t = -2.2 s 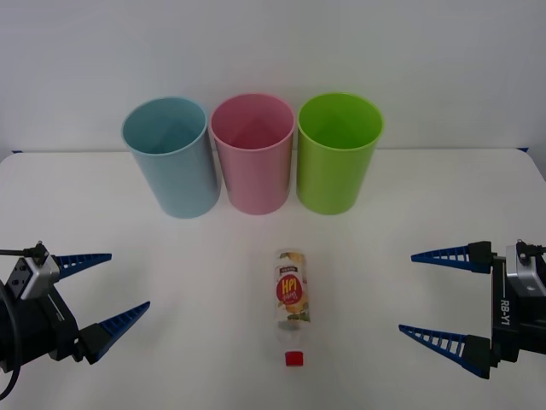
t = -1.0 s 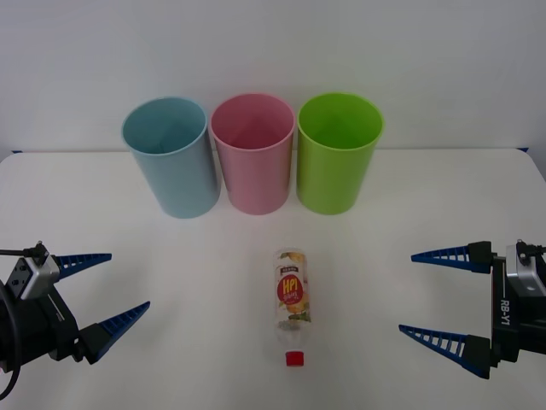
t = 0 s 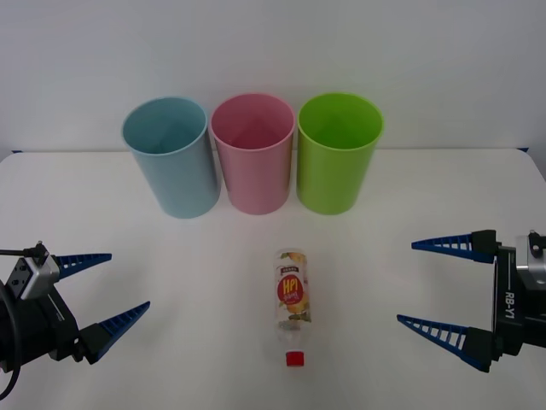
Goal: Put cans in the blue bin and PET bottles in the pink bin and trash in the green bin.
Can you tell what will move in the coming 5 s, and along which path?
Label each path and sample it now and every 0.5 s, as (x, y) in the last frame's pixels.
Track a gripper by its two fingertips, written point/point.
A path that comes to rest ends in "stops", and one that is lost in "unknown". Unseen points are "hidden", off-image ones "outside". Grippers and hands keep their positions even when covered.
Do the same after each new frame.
robot's right gripper: (403, 315)/(416, 249) (415, 325)/(432, 262) (411, 314)/(439, 264) (392, 304)/(429, 272) (368, 295)/(409, 274) (341, 289)/(382, 270) (311, 286)/(352, 270) (296, 291)/(338, 277) (281, 288)/(324, 275) (268, 292)/(311, 280) (266, 295)/(308, 284)

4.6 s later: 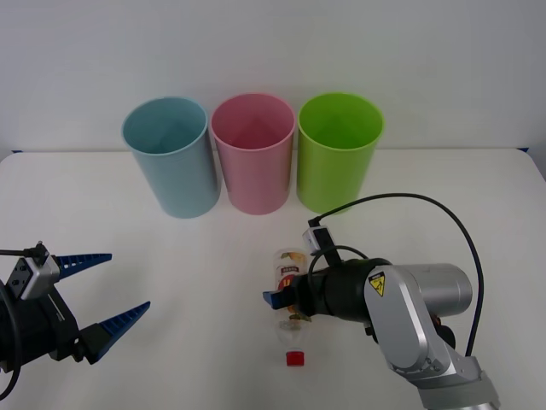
clear PET bottle with red cap: (293, 302) (293, 302) (295, 302) (297, 296) (299, 278) (302, 248) (307, 205) (312, 163) (295, 75) (277, 50) (259, 26)
robot's right gripper: (267, 293)/(310, 281) (265, 296)/(307, 284) (274, 296)/(298, 289) (283, 296)/(294, 292) (283, 277)/(293, 273) (288, 261)/(298, 254) (295, 255)/(302, 246) (300, 191)/(306, 181) (272, 69)/(281, 65) (254, 18)/(267, 16) (243, 3)/(256, 1)

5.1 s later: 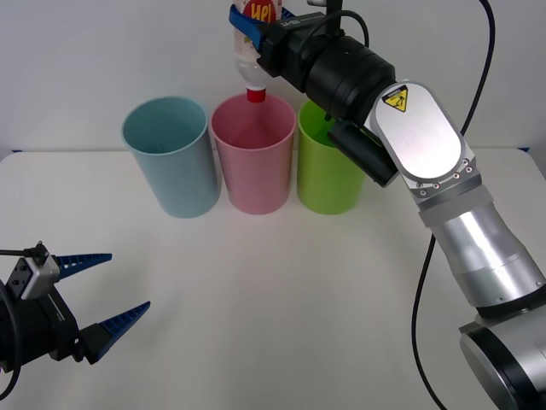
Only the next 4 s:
clear PET bottle with red cap: (257, 22) (247, 39) (245, 82) (248, 133) (246, 149) (255, 158) (260, 161) stops
robot's right gripper: (241, 6)/(254, 4) (231, 36)/(244, 33) (226, 38)/(240, 35) (210, 44)/(256, 31) (206, 44)/(253, 30) (234, 36)/(278, 21) (307, 124)/(340, 94) (374, 215)/(399, 170) (409, 256)/(430, 205)

